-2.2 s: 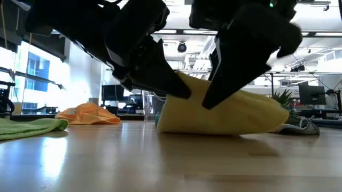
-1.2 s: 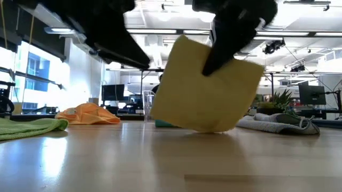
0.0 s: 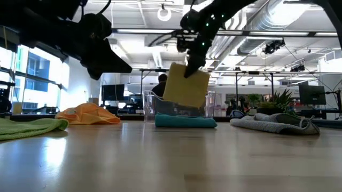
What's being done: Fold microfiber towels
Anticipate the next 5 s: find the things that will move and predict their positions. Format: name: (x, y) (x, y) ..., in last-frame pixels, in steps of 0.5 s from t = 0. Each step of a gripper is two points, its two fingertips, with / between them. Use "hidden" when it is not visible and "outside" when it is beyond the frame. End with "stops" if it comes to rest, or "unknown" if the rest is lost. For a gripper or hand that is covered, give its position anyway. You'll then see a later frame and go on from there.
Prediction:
yellow microfiber towel: (186, 86) (186, 93) (185, 100) (185, 106) (185, 111) (184, 116) stops
robot's left gripper: (132, 71)/(132, 71) (134, 74)/(134, 74) (132, 77)/(132, 77) (131, 78)/(131, 78) (131, 79)/(131, 79) (130, 79)/(130, 79) (130, 79)/(130, 79) (130, 79)/(130, 79) (131, 81)/(131, 81) (132, 79)/(132, 79) (145, 79)/(145, 79)
robot's right gripper: (185, 77)/(185, 77) (182, 84)/(182, 84) (183, 94)/(183, 94) (182, 104)/(182, 104) (181, 99)/(180, 98) (180, 90)/(180, 91) (182, 116)/(182, 116) (177, 106)/(177, 106) (161, 76)/(161, 76) (176, 71)/(176, 71) (183, 73)/(183, 73)

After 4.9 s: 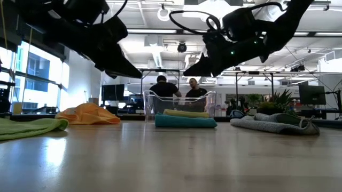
teal microfiber towel: (185, 121) (185, 121) (185, 121) (185, 120) (186, 118) (186, 116) (187, 116) (188, 116) (188, 109) (186, 92) (185, 72)
robot's left gripper: (142, 77)/(142, 77) (158, 85)/(158, 85) (168, 105)/(168, 109) (163, 122)/(163, 128) (164, 124)/(164, 125) (169, 112)/(169, 112) (170, 112)/(170, 112) (169, 110)/(170, 109) (151, 74)/(151, 71) (136, 71)/(136, 71) (130, 70)/(130, 70)
robot's right gripper: (183, 74)/(183, 74) (187, 78)/(187, 78) (191, 84)/(191, 84) (192, 84)/(192, 84) (195, 95)/(195, 95) (197, 99)/(197, 95) (187, 124)/(186, 115) (187, 124)/(187, 123) (188, 112)/(188, 112) (189, 89)/(189, 89) (185, 66)/(185, 66)

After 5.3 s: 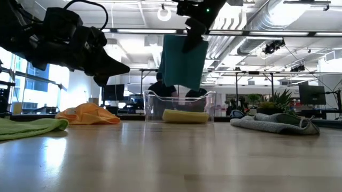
teal microfiber towel: (184, 61) (183, 70) (183, 80) (182, 89) (185, 93) (185, 94) (183, 99) (182, 99) (182, 93) (178, 82) (174, 72)
robot's left gripper: (130, 70)/(130, 70) (129, 73)/(129, 73) (128, 75)/(128, 75) (128, 76)/(128, 76) (129, 77)/(129, 77) (128, 80)/(128, 80) (127, 82)/(127, 82) (128, 82)/(128, 81) (147, 65)/(149, 63) (160, 70)/(165, 67) (155, 61)/(163, 60)
robot's right gripper: (184, 53)/(184, 53) (182, 74)/(182, 74) (183, 91)/(183, 91) (182, 78)/(182, 78) (185, 84)/(185, 84) (185, 85)/(185, 85) (181, 95)/(181, 95) (181, 97)/(181, 97) (181, 83)/(181, 83) (179, 76)/(179, 76) (173, 61)/(173, 61)

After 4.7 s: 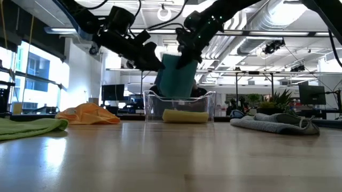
teal microfiber towel: (176, 77) (172, 69) (172, 66) (172, 63) (170, 61) (169, 59) (168, 57) (169, 60) (174, 73) (178, 86) (179, 90)
robot's left gripper: (158, 69)/(164, 68) (153, 56)/(161, 56) (155, 56)/(161, 55) (158, 58)/(161, 56) (160, 53)/(161, 49) (165, 49)/(168, 47) (164, 44)/(164, 44) (161, 43)/(161, 43) (169, 60)/(169, 60) (173, 76)/(173, 76) (172, 82)/(172, 82)
robot's right gripper: (177, 68)/(177, 68) (173, 60)/(173, 60) (170, 58)/(170, 58) (172, 52)/(172, 52) (171, 52)/(171, 52) (169, 51)/(169, 51) (171, 52)/(171, 52) (171, 52)/(171, 52) (180, 68)/(180, 68) (184, 81)/(184, 81) (185, 82)/(185, 82)

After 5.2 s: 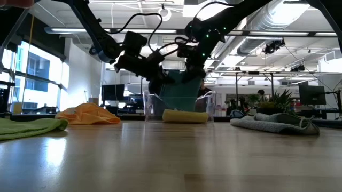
robot's left gripper: (172, 84)/(172, 84) (172, 88)/(172, 88) (171, 88)/(171, 88) (173, 86)/(173, 86) (172, 79)/(172, 79) (173, 82)/(173, 82) (169, 89)/(168, 91) (165, 75)/(165, 80) (156, 72)/(156, 73) (164, 70)/(164, 71) (156, 80)/(156, 81)
robot's right gripper: (186, 83)/(186, 83) (188, 91)/(188, 90) (191, 80)/(191, 79) (193, 93)/(193, 92) (192, 87)/(192, 87) (191, 87)/(191, 87) (193, 93)/(193, 93) (193, 89)/(193, 89) (190, 80)/(190, 80) (185, 74)/(185, 74) (183, 75)/(183, 75)

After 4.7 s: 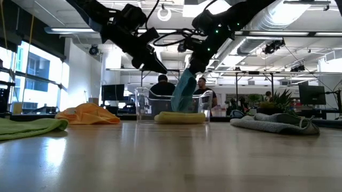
teal microfiber towel: (184, 92) (176, 93) (171, 94) (178, 101) (181, 105) (183, 101) (184, 104) (185, 108) (185, 110) stops
robot's left gripper: (166, 71)/(166, 73) (150, 75)/(150, 76) (141, 72)/(142, 72) (141, 71)/(142, 72) (141, 72)/(141, 72) (141, 72)/(141, 72) (139, 77)/(139, 77) (137, 80)/(137, 80) stops
robot's right gripper: (186, 76)/(186, 76) (175, 69)/(175, 69) (172, 80)/(172, 80) (179, 90)/(179, 90) (183, 97)/(182, 96) (186, 86)/(185, 83) (192, 81)/(193, 83) (166, 91)/(168, 93) (161, 105)/(169, 107) (164, 111)/(170, 112) (164, 109)/(167, 110)

